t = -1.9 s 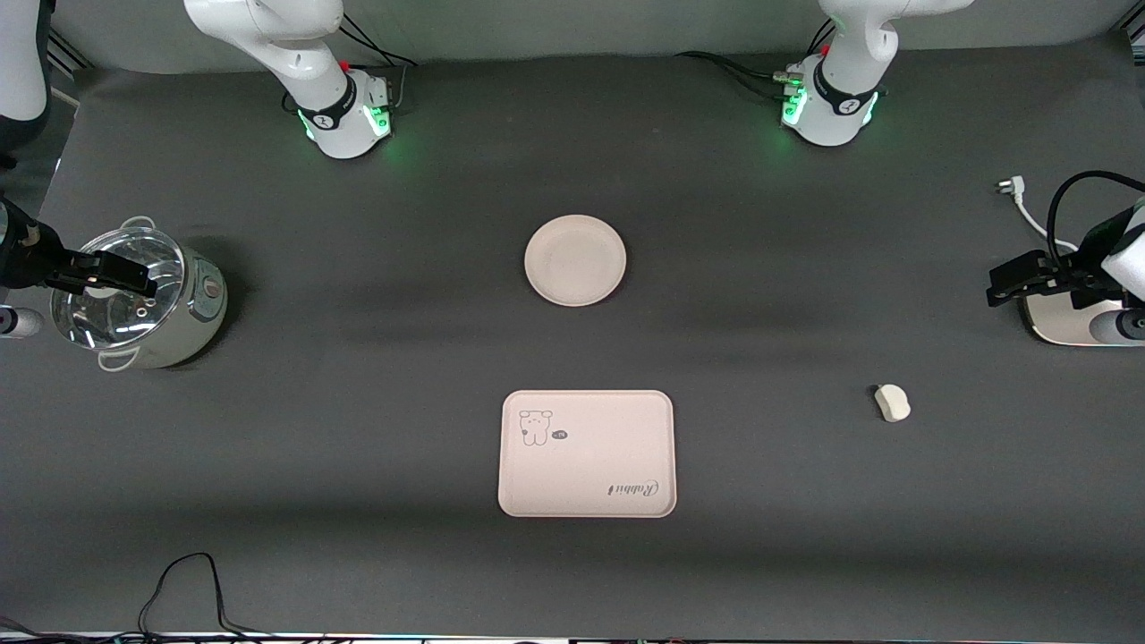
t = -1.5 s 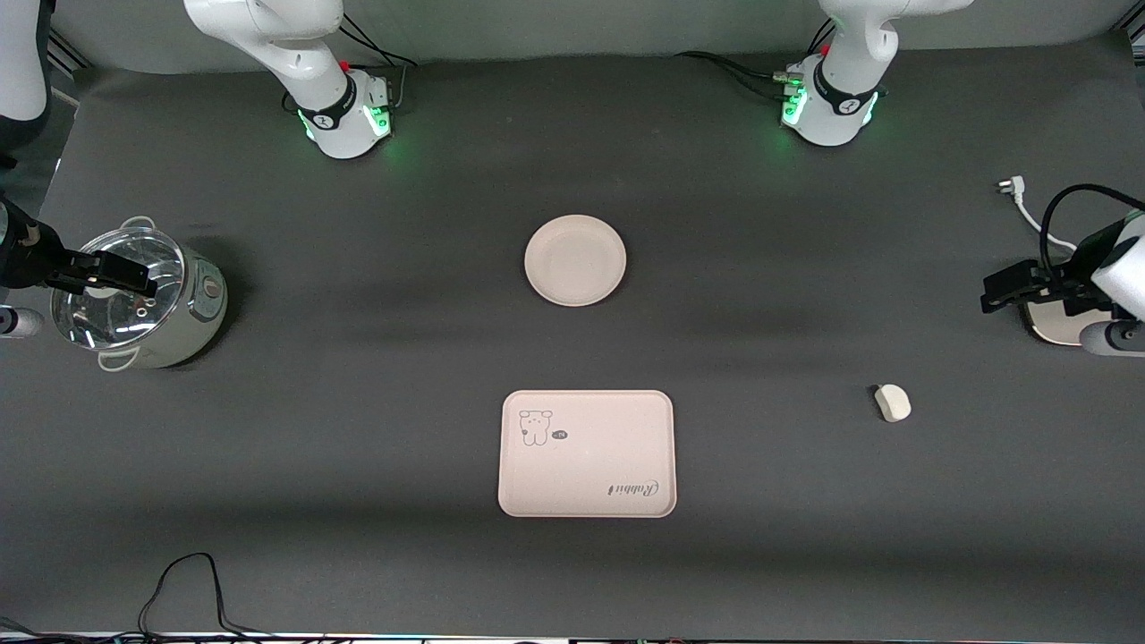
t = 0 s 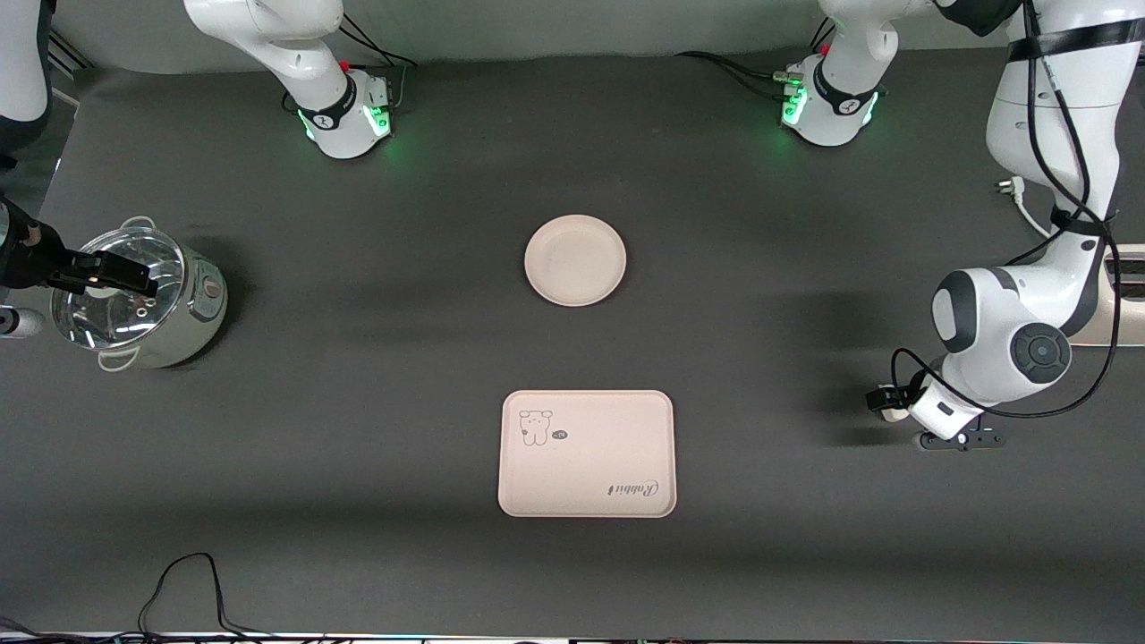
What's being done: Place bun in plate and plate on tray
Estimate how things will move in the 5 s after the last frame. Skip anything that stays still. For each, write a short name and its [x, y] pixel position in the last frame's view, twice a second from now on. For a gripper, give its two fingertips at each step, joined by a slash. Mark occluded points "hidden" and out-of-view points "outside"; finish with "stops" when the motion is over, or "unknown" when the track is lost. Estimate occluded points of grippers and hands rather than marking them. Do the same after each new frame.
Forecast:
small white bun: [893, 402] [888, 402] [878, 397] hidden hidden [601, 270] [601, 270] [601, 270] hidden hidden hidden
robot's left gripper: [874, 406]/[921, 404] [884, 405]/[897, 404] [857, 378]/[861, 378] [687, 286]/[692, 286] [595, 251]/[599, 250] [583, 269]/[588, 268] [568, 271]/[602, 264] [562, 270]/[606, 261] [559, 272]/[603, 263] [560, 279]/[604, 270] [670, 326]/[731, 325]
robot's right gripper: [85, 287]/[151, 290] [86, 287]/[151, 290] [86, 287]/[152, 290] [86, 287]/[152, 290] [87, 287]/[152, 290] [87, 287]/[153, 290] [87, 287]/[153, 290] [87, 287]/[153, 290] [87, 287]/[153, 290] [87, 287]/[153, 290] [118, 279]/[180, 280]

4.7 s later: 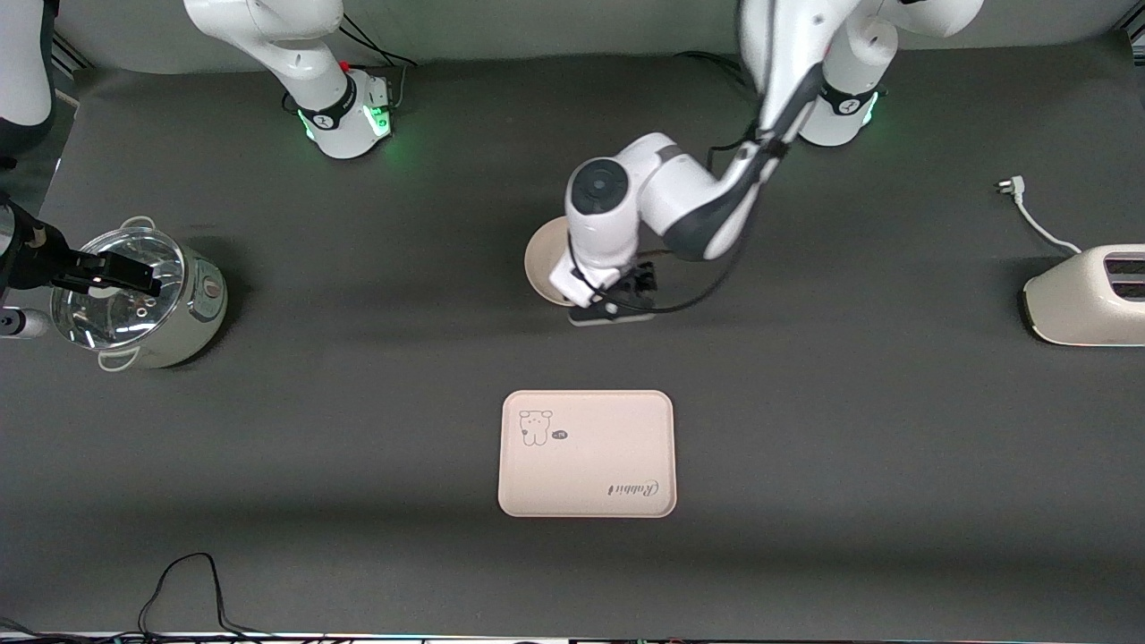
robot's left gripper: [584, 300]/[633, 294] [779, 342]/[848, 343] [920, 300]/[993, 297] [937, 292]/[1010, 290] [955, 258]/[1030, 253] stops
robot's right gripper: [90, 287]/[155, 289] [178, 265]/[239, 263] [357, 209]/[419, 211] [481, 164]/[541, 162] [495, 204]/[549, 202] [488, 236]/[533, 232] [495, 255]/[536, 254] [501, 258]/[542, 257] [515, 262]/[542, 261] [527, 263]/[534, 263] [533, 261]/[535, 261]

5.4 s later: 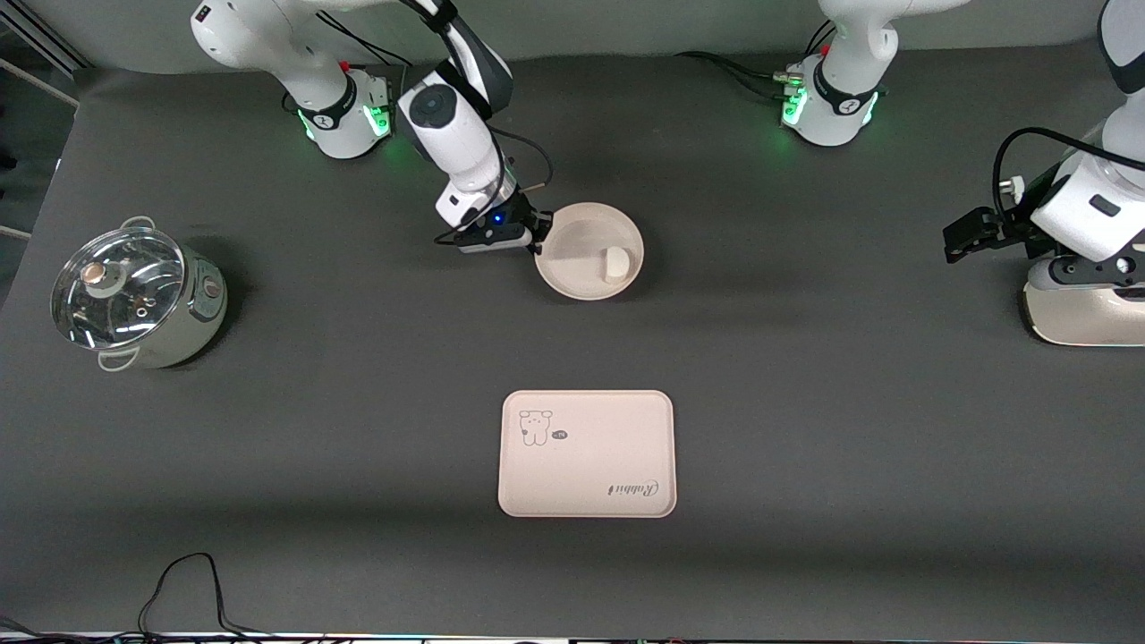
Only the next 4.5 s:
small white bun: [617, 263] [612, 277] [613, 350] [615, 423] [616, 466] stops
round beige plate: [589, 250] [582, 264] [584, 335] [586, 407] [587, 448] stops
robot's right gripper: [537, 252]/[538, 252] [525, 267]/[527, 266] [548, 375]/[550, 375] [540, 439]/[542, 439] [534, 444]/[536, 444] [526, 446]/[551, 448] [482, 424]/[533, 427] [307, 334]/[371, 336] [104, 284]/[173, 278] [85, 294]/[153, 292]

